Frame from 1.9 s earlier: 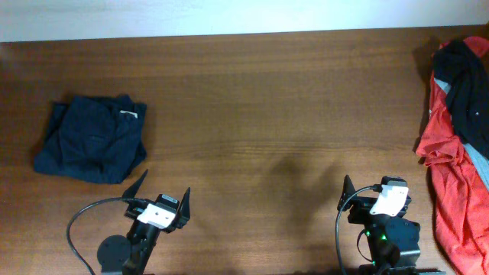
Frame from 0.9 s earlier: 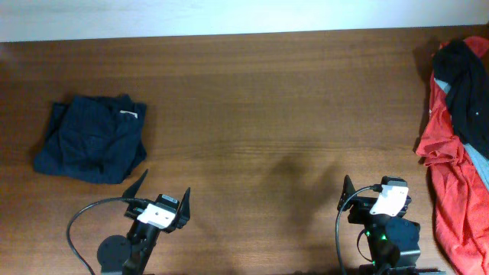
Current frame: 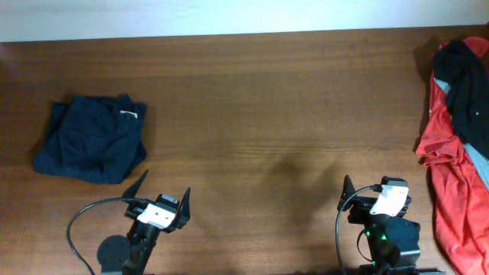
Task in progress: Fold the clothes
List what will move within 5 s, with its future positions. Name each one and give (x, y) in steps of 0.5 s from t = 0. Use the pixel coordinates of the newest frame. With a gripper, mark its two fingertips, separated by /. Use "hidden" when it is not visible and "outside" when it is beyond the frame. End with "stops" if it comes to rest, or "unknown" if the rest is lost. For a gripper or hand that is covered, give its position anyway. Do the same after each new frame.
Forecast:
black shirt: (468, 93) (468, 93) (468, 93) (468, 93) (468, 93) (468, 93) (468, 93) (468, 93) (468, 92) (472, 76) (434, 64)
light blue shirt: (474, 141) (474, 141) (474, 141) (474, 141) (474, 141) (474, 141) (474, 141) (474, 141) (474, 141) (472, 130) (447, 125)
robot's left gripper: (145, 171)/(185, 187) (146, 171)/(185, 187) (161, 168)/(199, 191) (142, 139)/(185, 160) (149, 118)/(187, 131) (126, 122)/(169, 127) (118, 103)/(161, 104) (119, 104)/(162, 105) (122, 103)/(164, 105) (123, 103)/(166, 104) (123, 99)/(165, 101)
robot's right gripper: (347, 177)/(385, 180) (347, 175)/(385, 178) (324, 179)/(355, 172) (342, 165)/(382, 163) (330, 145)/(366, 153) (417, 76)/(448, 103) (462, 65)/outside (457, 88)/(483, 112) (470, 111)/(474, 116) outside (458, 34)/(460, 35)

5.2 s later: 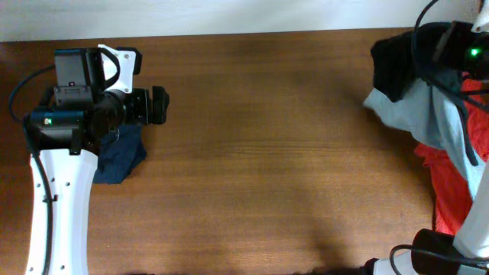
black shirt: (419, 60) (482, 79) (458, 113) (434, 139) (434, 139) (434, 139) (437, 134) (437, 118) (398, 100) (357, 79) (289, 124)
light blue shirt: (437, 124) (453, 129) (452, 147) (451, 162) (451, 162) (451, 162) (451, 162) (450, 162) (449, 164) stops
robot's left gripper: (122, 96)/(164, 98) (121, 94)/(164, 96) (122, 96)/(165, 98) (122, 97)/(165, 99) (122, 97)/(165, 99) (123, 99)/(165, 101) (124, 102)/(166, 104) (123, 102)/(166, 103) (123, 99)/(165, 101) (108, 86)/(154, 88) (97, 78)/(146, 79)
robot's right gripper: (445, 40)/(446, 40) outside outside (460, 99)/(487, 113) (435, 110)/(456, 124) (431, 116)/(449, 130) (449, 113)/(449, 113) outside outside (381, 5)/(382, 5) (248, 69)/(255, 67)

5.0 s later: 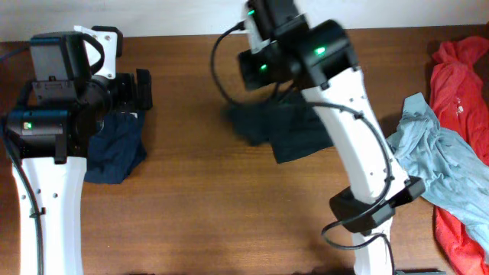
black shirt: (289, 124) (277, 130) (277, 130) (277, 130) (277, 130) (277, 130) (277, 130) (277, 130) (277, 130) (281, 120) (240, 110)
robot's left gripper: (97, 78)/(146, 79) (97, 84)/(145, 85) (105, 86)/(151, 87) (118, 92)/(161, 93) (119, 92)/(162, 94) (188, 87)/(217, 105) (186, 119)/(208, 129) (183, 144)/(202, 147) (193, 152)/(194, 153) (190, 106)/(190, 106) (177, 63)/(177, 63)
robot's right gripper: (248, 69)/(255, 67) (297, 60)/(313, 59) (377, 104)/(377, 105) (416, 141)/(416, 141) (468, 124)/(469, 124) (397, 83)/(409, 92) (339, 97)/(354, 100) (335, 101)/(350, 104) (335, 102)/(350, 105) (336, 102)/(351, 105) (323, 122)/(337, 124)

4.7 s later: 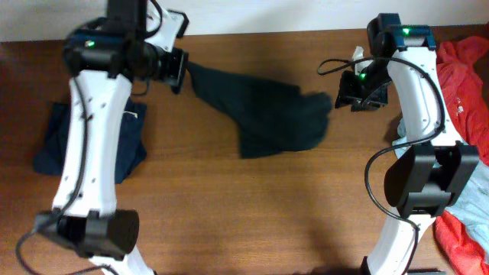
black shirt: (267, 112) (222, 109) (186, 82) (185, 70) (204, 70) (177, 69) (184, 70) (188, 69) (188, 69) (209, 63) (238, 66)
robot's left gripper: (181, 67)/(181, 67) (175, 56)/(175, 56) outside outside outside outside outside outside outside outside outside
robot's right gripper: (335, 106)/(350, 109) (297, 127)/(309, 127) (264, 131)/(274, 127) (256, 123)/(264, 116) (250, 117)/(260, 107) (234, 103)/(249, 86) (208, 127)/(220, 107) (214, 120)/(217, 114) (226, 115)/(226, 115) (327, 54)/(327, 54) (372, 40)/(372, 40)

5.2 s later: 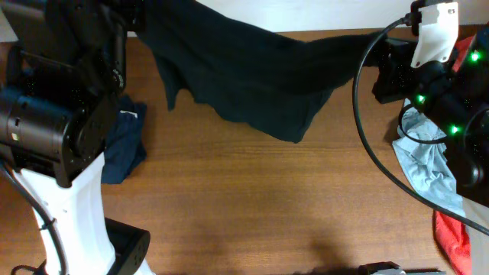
black shirt: (248, 70) (266, 87) (309, 95) (334, 91) (309, 88) (323, 96) (342, 93) (358, 96) (358, 87) (345, 74) (330, 61)
robot's left gripper: outside (151, 8)/(154, 9) outside outside/(185, 1) (190, 35)/(203, 41) (217, 49)/(230, 57) (229, 61)/(241, 70) (262, 86)/(272, 96) (274, 97)/(284, 107) (298, 98)/(307, 111) (283, 90)/(292, 102)
robot's right gripper: (374, 43)/(374, 43) (365, 59)/(366, 59) (346, 11)/(346, 11) (333, 17)/(333, 17) outside (353, 2)/(354, 2) (397, 4)/(397, 4) outside outside outside outside

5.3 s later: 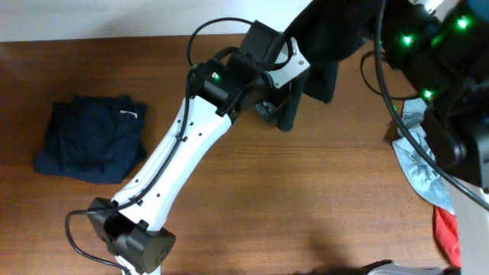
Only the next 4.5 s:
black shirt: (321, 53) (336, 88) (321, 84) (335, 60) (331, 84) (337, 79) (343, 74) (321, 77) (300, 91) (275, 131)
robot's left gripper: (269, 78)/(279, 89) (270, 71)/(280, 83) (271, 74)/(282, 86) (261, 84)/(276, 99) (268, 98)/(282, 115) (278, 97)/(293, 114) (292, 94)/(301, 104) (251, 71)/(251, 71) (192, 43)/(192, 43) (153, 86)/(153, 86)
robot's right gripper: outside outside outside outside outside outside outside outside (401, 42)/(402, 43) (409, 104)/(409, 104)

